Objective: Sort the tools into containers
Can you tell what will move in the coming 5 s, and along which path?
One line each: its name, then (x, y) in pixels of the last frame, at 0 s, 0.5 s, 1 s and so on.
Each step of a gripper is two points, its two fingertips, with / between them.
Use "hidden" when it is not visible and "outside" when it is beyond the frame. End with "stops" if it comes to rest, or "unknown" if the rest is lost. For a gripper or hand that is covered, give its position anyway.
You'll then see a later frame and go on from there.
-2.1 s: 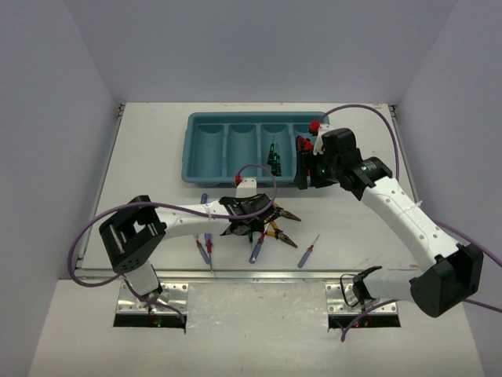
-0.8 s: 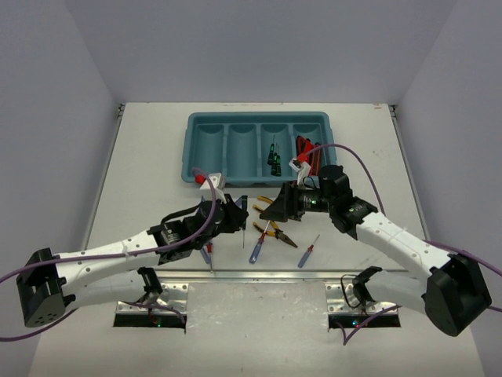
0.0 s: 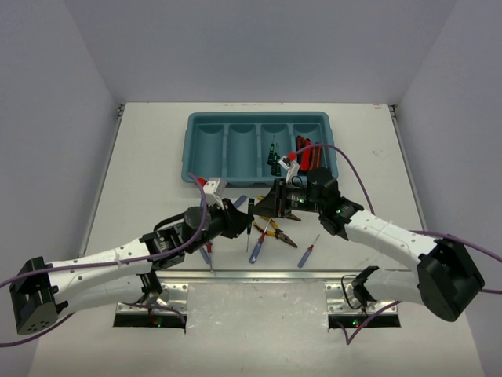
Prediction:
green and black precision screwdriver: (249, 219) (253, 220) (279, 155) (284, 142) (280, 145) (277, 148) stops
small blue and red screwdriver: (307, 254) (307, 254) (307, 254) (307, 254) (307, 254) (307, 254) (307, 254) (307, 254) (311, 255) (303, 251) (284, 232)
robot's left gripper: (252, 216)/(253, 216) (254, 216)/(256, 217) (212, 208)/(239, 208) (190, 210)/(219, 210) (180, 207)/(209, 205) (186, 210)/(216, 210) (184, 209)/(214, 210) (187, 209)/(217, 211) (188, 209)/(217, 211) (191, 210)/(219, 212) (232, 228)/(252, 237)
robot's right gripper: (250, 212)/(252, 211) (250, 209)/(250, 209) (274, 149)/(276, 149) (276, 127)/(285, 126) (281, 142)/(307, 140) (281, 208)/(293, 202) (289, 231)/(314, 227) (307, 243)/(329, 251) (312, 252)/(320, 255) (306, 249)/(307, 249) (281, 220)/(282, 220)

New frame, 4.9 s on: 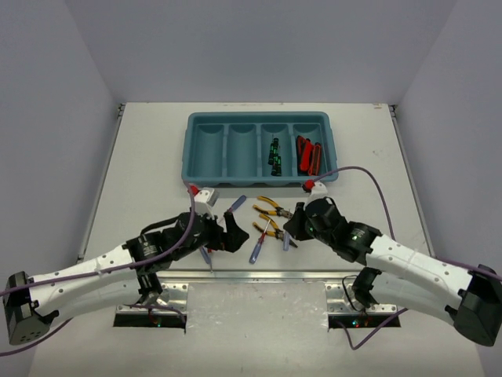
small blue and red screwdriver: (287, 235) (263, 214) (260, 206) (235, 167) hidden (242, 168) stops
large blue and red screwdriver: (259, 244) (259, 244) (259, 244) (259, 244) (259, 244) (259, 244) (259, 244) (259, 244) (261, 244) (255, 232) (247, 224)
robot's left gripper: (225, 227)/(248, 234) (253, 217)/(267, 227) (265, 219)/(267, 220) (239, 176)/(242, 175) (239, 157)/(241, 157) (229, 159)/(250, 159) (174, 159)/(204, 154) (158, 189)/(189, 185) (161, 192)/(192, 188) (177, 191)/(205, 188) (222, 193)/(237, 199)
robot's right gripper: (286, 226)/(287, 226) (262, 214)/(263, 214) (257, 210)/(258, 210) (294, 186)/(319, 188) (299, 208)/(327, 208) (279, 227)/(305, 227) (251, 235)/(278, 236) (240, 247)/(265, 250) (257, 252)/(264, 254) (260, 244)/(262, 244) (250, 238)/(252, 236)

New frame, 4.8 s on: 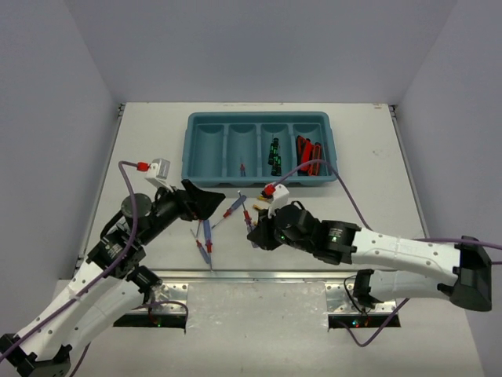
large blue and red screwdriver: (249, 222) (245, 225) (242, 220) (238, 192) (241, 153) (247, 154) (245, 163) stops
robot's left gripper: (205, 192)/(225, 195) (234, 197)/(242, 203) (240, 199)/(240, 199) (233, 167)/(233, 167) (236, 119)/(236, 119) (240, 128)/(256, 131) (197, 144)/(226, 140) (204, 206)/(226, 207) (224, 204)/(243, 209) (233, 207)/(242, 211) (239, 212)/(241, 213)
robot's right gripper: (250, 236)/(252, 235) (247, 239)/(248, 238) (245, 241)/(247, 239) (264, 228)/(288, 216) (288, 225)/(312, 216) (286, 228)/(312, 219) (264, 226)/(292, 218) (260, 226)/(287, 219) (267, 224)/(293, 217) stops

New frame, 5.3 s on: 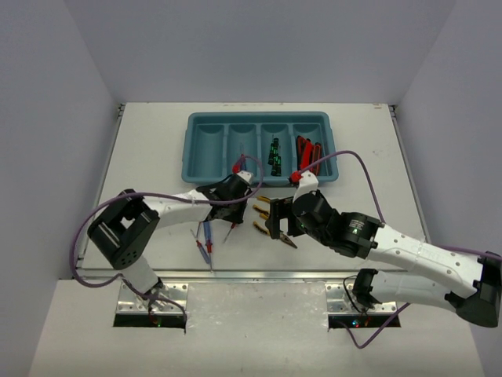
blue and red screwdriver: (235, 221) (238, 197) (241, 174) (242, 158) (241, 157) stops
large blue and red screwdriver: (208, 240) (208, 240) (208, 240) (208, 240) (208, 240) (208, 240) (209, 240) (213, 240) (233, 220) (254, 154) (244, 155)
robot's left gripper: (238, 216)/(241, 217) (241, 196)/(244, 197) (247, 149)/(250, 149) (235, 143)/(255, 143) (191, 174)/(214, 167) (191, 224)/(202, 221) (202, 233)/(211, 232) (211, 234)/(214, 234) (230, 226)/(234, 225) (255, 137)/(259, 138) (230, 135)/(248, 135)
robot's right gripper: (267, 222)/(294, 216) (270, 219)/(297, 212) (271, 219)/(297, 213) (272, 224)/(298, 217) (273, 225)/(299, 218) (272, 226)/(299, 218) (272, 225)/(299, 218) (272, 225)/(299, 218) (272, 225)/(299, 218) (275, 224)/(301, 217) (278, 225)/(304, 217)

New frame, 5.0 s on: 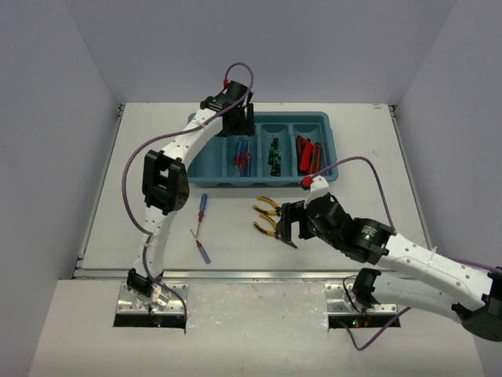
small blue and red screwdriver: (202, 249) (202, 249) (202, 249) (199, 250) (196, 252) (203, 232) hidden (243, 163) stops
robot's left gripper: (229, 134)/(249, 134) (167, 170)/(195, 158) (147, 202)/(174, 185) (116, 203)/(140, 184) (114, 202)/(138, 183) (113, 202)/(137, 183) (140, 192)/(169, 181) (166, 189)/(195, 186) (187, 204)/(215, 204) (194, 214)/(217, 213) (207, 213)/(210, 213)
robot's right gripper: (278, 225)/(304, 217) (277, 227)/(303, 219) (241, 237)/(265, 226) (195, 254)/(208, 246) (202, 254)/(203, 254) (203, 263)/(204, 262) (251, 164)/(252, 164) (244, 151)/(257, 151) (265, 144)/(286, 142) (278, 178)/(306, 171) (281, 180)/(309, 172)

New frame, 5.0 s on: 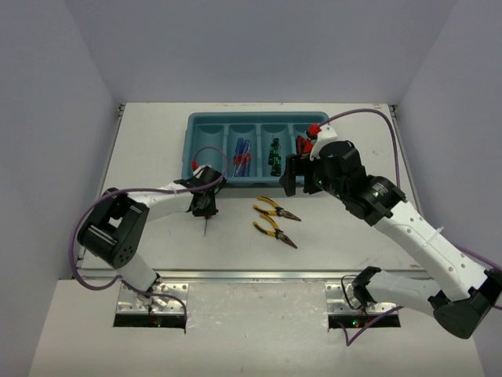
blue and red screwdriver: (207, 211) (225, 222) (234, 167) (239, 154) stops
yellow-handled pliers: (275, 232) (275, 232) (275, 232) (275, 232) (275, 232) (274, 232) (273, 233) (273, 221) (276, 212) (271, 198) (267, 197)
robot's left gripper: (207, 213)/(210, 213) (222, 225)/(226, 225) (235, 173)/(238, 173) (238, 143)/(242, 143) (223, 144)/(248, 139) (186, 164)/(213, 163) (175, 183)/(203, 186) (175, 186)/(203, 189) (183, 186)/(209, 189) (223, 191)/(236, 196) (252, 182)/(263, 188)
robot's right gripper: (281, 180)/(309, 172) (272, 188)/(297, 180) (283, 184)/(309, 178) (301, 196)/(329, 190) (287, 223)/(308, 215) (272, 228)/(281, 223) (269, 225)/(271, 224) (270, 216)/(270, 216) (275, 204)/(275, 204) (275, 187)/(275, 187) (268, 186)/(268, 186)

